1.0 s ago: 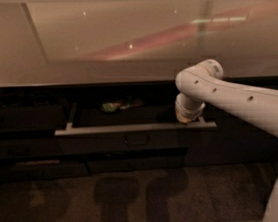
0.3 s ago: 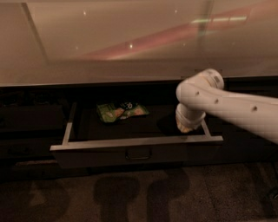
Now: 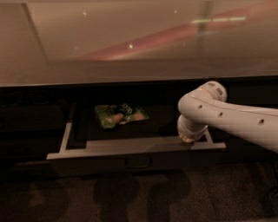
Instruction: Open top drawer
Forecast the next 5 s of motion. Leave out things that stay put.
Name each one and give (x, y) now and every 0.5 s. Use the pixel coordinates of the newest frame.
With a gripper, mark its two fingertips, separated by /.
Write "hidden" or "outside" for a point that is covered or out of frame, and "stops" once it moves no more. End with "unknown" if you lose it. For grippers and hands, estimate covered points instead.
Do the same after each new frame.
grey drawer with black handle: (136, 128) (136, 139) stops
green chip bag: (121, 114) (122, 125) stops
robot gripper: (184, 143)/(188, 144) (185, 156)/(188, 157) (180, 149)/(184, 151) (175, 141)/(179, 143) (174, 140)/(178, 142) (167, 138)/(170, 142) (164, 138)/(167, 142) (161, 140)/(164, 144) (153, 144)/(156, 148) (148, 147)/(151, 151) (148, 148)/(151, 151)

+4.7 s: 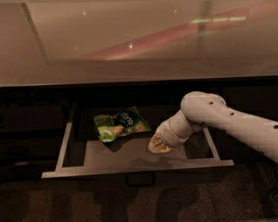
grey drawer with black handle: (136, 139) (136, 139) (136, 139) (136, 139) (137, 143) (137, 147) (137, 148) (137, 149) (137, 150) (137, 152) (137, 153)
green chip bag: (122, 125) (122, 125) (122, 125) (121, 125) (121, 129) (121, 132) (121, 134) (122, 134) (122, 135) (121, 137) (122, 139)
robot gripper: (148, 147)/(151, 151) (148, 148)/(151, 151) (142, 139)/(162, 156) (136, 131)/(172, 162) (134, 138)/(171, 167) (131, 145)/(170, 173) (131, 147)/(171, 175) (130, 149)/(170, 177) (129, 150)/(169, 178) (129, 153)/(170, 181) (129, 155)/(170, 183)

